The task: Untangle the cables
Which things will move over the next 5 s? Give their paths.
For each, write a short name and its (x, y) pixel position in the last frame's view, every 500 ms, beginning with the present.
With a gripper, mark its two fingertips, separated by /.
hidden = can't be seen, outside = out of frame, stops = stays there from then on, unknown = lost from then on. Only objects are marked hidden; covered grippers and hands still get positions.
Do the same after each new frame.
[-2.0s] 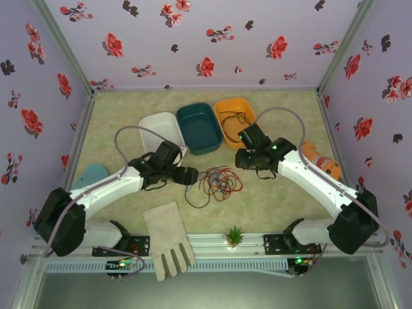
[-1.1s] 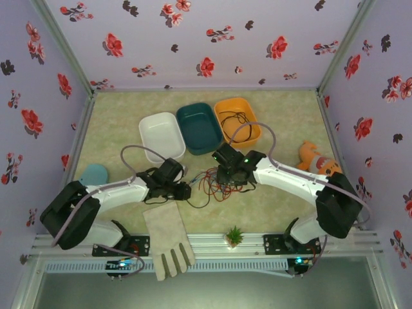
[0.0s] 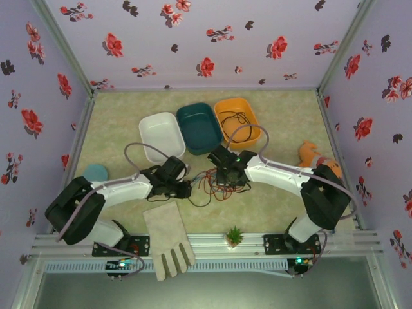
black cable: (208, 187) (216, 179) (224, 170) (231, 159) (245, 139) (263, 120) (257, 114) (252, 105) (247, 99) (243, 106) (240, 115)
robot's left gripper: (188, 192)/(190, 192) (187, 191)/(191, 191) (185, 169)/(202, 174) (199, 160)/(216, 167) (207, 168)/(216, 173) (208, 170)/(216, 174) (208, 170)/(216, 174) (204, 161)/(221, 170) (201, 161)/(219, 170) stops
robot's right gripper: (226, 180)/(227, 180) (229, 175)/(230, 175) (235, 167)/(236, 167) (238, 152)/(238, 152) (249, 120)/(250, 120) (270, 86)/(271, 86) (268, 68)/(268, 68) (259, 62)/(260, 62) (254, 58)/(255, 58) (247, 71)/(248, 71) (242, 97)/(243, 97)

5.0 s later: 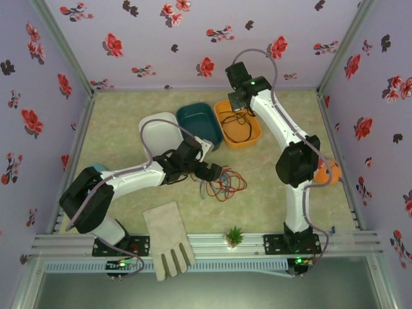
black cable: (240, 115) (238, 120) (236, 124) stops
red cable: (229, 182) (229, 182) (229, 182) (229, 182) (229, 182) (229, 182) (229, 182) (229, 182) (229, 182) (231, 178) (234, 166)
robot's left gripper: (200, 160)/(219, 169) (200, 160)/(219, 169) (200, 160)/(219, 169) (200, 161)/(219, 170) (203, 161)/(219, 169) (209, 163)/(221, 168) (212, 166)/(223, 171) (214, 168)/(221, 171) stops
robot's right gripper: (243, 102)/(243, 102) (238, 121)/(238, 121) (234, 127)/(235, 126) (231, 128)/(237, 128) (235, 123)/(244, 123) (246, 151)/(254, 152) (243, 172)/(251, 174) (238, 179)/(244, 180) (235, 180)/(241, 181) (241, 180)/(241, 181) (246, 156)/(246, 156)

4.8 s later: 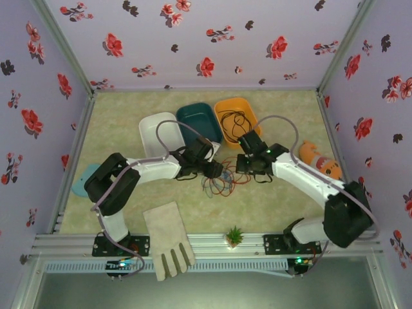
red cable: (234, 172) (233, 154) (231, 143) (229, 133) (220, 130) (210, 127) (201, 124) stops
robot's left gripper: (214, 168)/(221, 170) (213, 170)/(219, 172) (207, 177)/(213, 180) (200, 175)/(211, 178) (183, 156)/(204, 161) (160, 150)/(183, 149) (156, 151)/(179, 149) (157, 152)/(180, 150) (161, 155)/(183, 152) (181, 163)/(200, 165) (193, 172)/(208, 175)
robot's right gripper: (243, 168)/(244, 168) (247, 148)/(248, 148) (260, 135)/(261, 135) (255, 127)/(256, 127) (232, 108)/(232, 108) (218, 106)/(218, 106) (211, 120)/(212, 120) (209, 130)/(215, 130) (211, 128)/(221, 128) (233, 147)/(243, 148) (241, 172)/(248, 173)

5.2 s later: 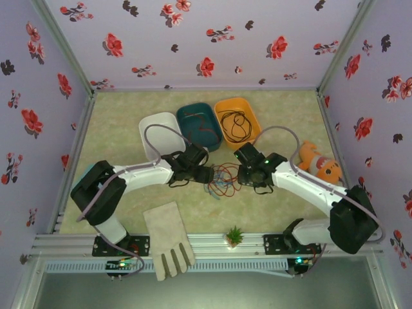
red cable: (225, 177) (225, 177) (227, 174) (234, 165) (240, 158) (242, 152) (235, 143) (228, 134) (226, 126) (230, 119) (233, 118)
red cable: (218, 178) (218, 178) (218, 178) (222, 178) (229, 179) (233, 179) (229, 180) (225, 182) stops
red cable: (226, 183) (226, 183) (225, 183) (226, 183) (233, 184) (237, 184) (233, 185) (230, 186) (228, 188) stops
blue cable: (219, 182) (219, 182) (220, 182) (223, 182) (229, 183) (232, 184) (229, 184) (226, 184) (224, 185) stops
robot's left gripper: (197, 172)/(210, 175) (198, 176)/(209, 178) (201, 177)/(206, 178) (203, 179)/(203, 179) (203, 179)/(203, 179) (202, 175)/(204, 176) (196, 150)/(213, 154) (205, 146)/(220, 151) (217, 164)/(222, 166) (222, 167)/(225, 169) (218, 167)/(225, 172)
robot's right gripper: (243, 178)/(249, 180) (237, 182)/(244, 184) (244, 181)/(245, 182) (252, 160)/(252, 160) (258, 143)/(259, 143) (248, 137)/(249, 137) (239, 135)/(239, 135) (233, 126)/(234, 126) (234, 116)/(234, 116) (243, 108)/(244, 108) (247, 108)/(247, 108)

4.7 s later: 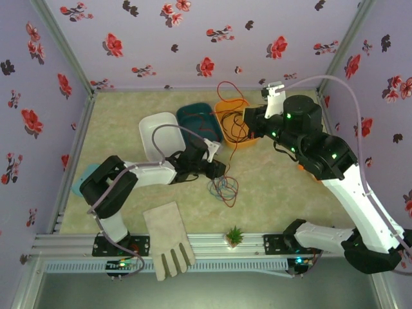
red cable: (232, 118) (233, 118) (238, 106) (249, 92) (229, 102) (209, 115) (202, 123) (201, 128) stops
red cable: (223, 183) (223, 183) (222, 183) (220, 182) (208, 183) (201, 183) (200, 183) (200, 183) (200, 183) (200, 183) (200, 180)
red cable: (228, 191) (228, 191) (228, 192) (227, 192) (220, 190) (216, 190) stops
blue cable: (223, 187) (223, 187) (223, 188) (221, 188) (217, 186) (214, 185) stops
robot's left gripper: (222, 167)/(226, 169) (223, 165)/(230, 173) (234, 162)/(234, 162) (229, 166)/(229, 166) (217, 161)/(217, 161) (207, 170)/(207, 170) (202, 167)/(202, 167) (202, 167)/(202, 167) (202, 168)/(202, 168) (202, 167)/(203, 167) (206, 161)/(206, 161)
robot's right gripper: (245, 109)/(246, 109) (247, 108)/(247, 108) (247, 108)/(247, 108) (267, 88)/(268, 88) (242, 92)/(243, 92) (218, 104)/(219, 104) (209, 114)/(209, 114) (208, 129)/(208, 129) (207, 131)/(209, 130) (205, 122)/(215, 120) (223, 144)/(233, 143)

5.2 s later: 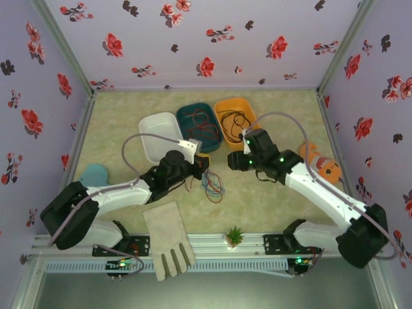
red cable: (200, 178) (200, 178) (200, 178) (199, 180) (198, 182) (199, 182) (183, 175) (181, 168) (170, 165) (156, 163) (151, 154)
red cable: (214, 188) (213, 188) (214, 188) (223, 181) (232, 175) (245, 175) (254, 173) (255, 173) (264, 174) (275, 168) (271, 149)
blue cable: (212, 183) (212, 183) (212, 183) (214, 185) (216, 186) (231, 189) (234, 191) (231, 189) (224, 186) (202, 181) (172, 177)
robot's left gripper: (209, 156)/(209, 156) (210, 157)/(210, 157) (210, 157)/(210, 157) (200, 156)/(200, 156) (181, 156)/(181, 156) (167, 157)/(167, 157) (147, 141)/(147, 141) (143, 136)/(143, 136) (134, 127)/(134, 127) (123, 125)/(123, 125) (131, 111)/(131, 111)
robot's right gripper: (230, 160)/(241, 158) (219, 177)/(228, 175) (214, 177)/(219, 176) (232, 170)/(232, 170) (267, 163)/(267, 163) (281, 159)/(281, 160) (293, 160)/(293, 160) (296, 162)/(297, 162) (302, 163)/(303, 163) (306, 165)/(307, 166) (291, 145)/(291, 145)

